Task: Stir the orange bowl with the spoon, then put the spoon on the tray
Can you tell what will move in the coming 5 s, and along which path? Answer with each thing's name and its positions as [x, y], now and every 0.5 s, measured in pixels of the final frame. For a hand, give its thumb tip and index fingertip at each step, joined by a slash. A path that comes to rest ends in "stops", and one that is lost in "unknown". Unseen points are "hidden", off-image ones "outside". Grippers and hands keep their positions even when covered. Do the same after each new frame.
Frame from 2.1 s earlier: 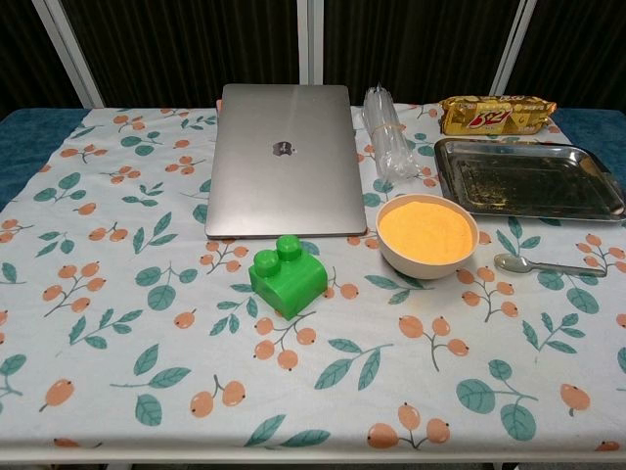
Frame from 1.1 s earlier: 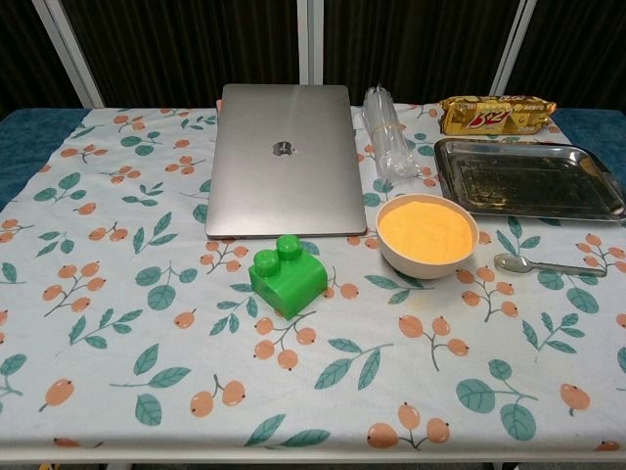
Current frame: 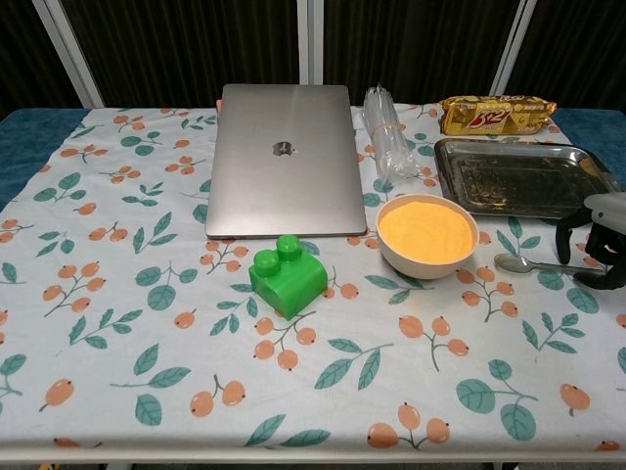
clear plastic spoon: [548, 266] [549, 274] [561, 246] [488, 183] [442, 203] [439, 215] [439, 216] [439, 216] [437, 214] [441, 198] [442, 186]
right robot hand: [575, 277]/[564, 261] [571, 277]/[562, 266] [587, 240]/[576, 231] [510, 160]/[497, 157] [465, 182]/[452, 178] [475, 196]/[436, 171] [467, 209]/[443, 196] [455, 211]/[440, 202] [451, 208]/[440, 202] [452, 184]/[441, 182] [449, 165]/[437, 166]

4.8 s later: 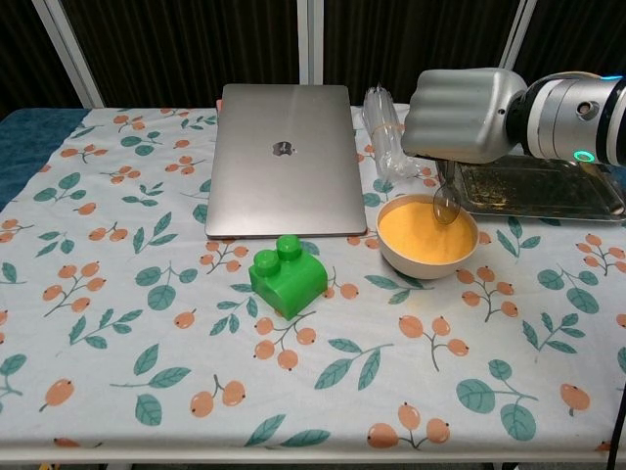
clear plastic spoon: [449, 181] [431, 193] [426, 214] [441, 177] [427, 207] [423, 196] [423, 182] [418, 173] [424, 212] [421, 168] [428, 146]
right robot hand: [455, 162]/[443, 163] [439, 170]/[427, 171] [435, 189]/[423, 190] [451, 155]/[438, 155] [434, 182]/[422, 183] [431, 170]/[417, 171] [430, 155]/[417, 156] [425, 146]/[412, 148] [430, 183]/[417, 186] [429, 140]/[415, 143] [434, 118]/[421, 122]

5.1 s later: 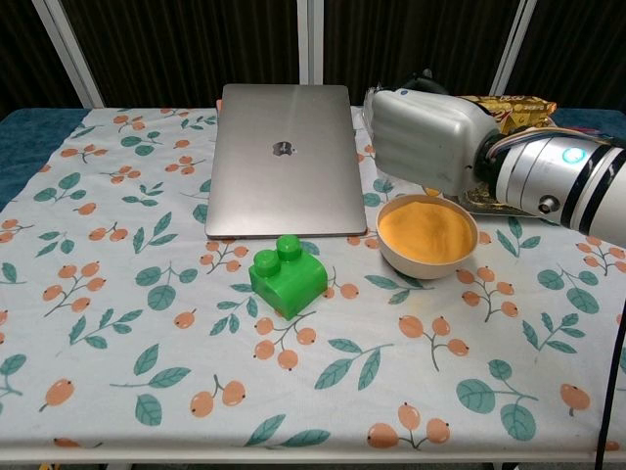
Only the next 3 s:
clear plastic spoon: [430, 142] [435, 144] [415, 146] [479, 132] [543, 142] [521, 177] [506, 193]
right robot hand: [435, 115]/[423, 119] [443, 117]/[429, 122] [421, 118]/[407, 123] [489, 109]/[477, 109] [561, 133]/[550, 125] [545, 172]/[533, 163] [566, 163]/[549, 143]

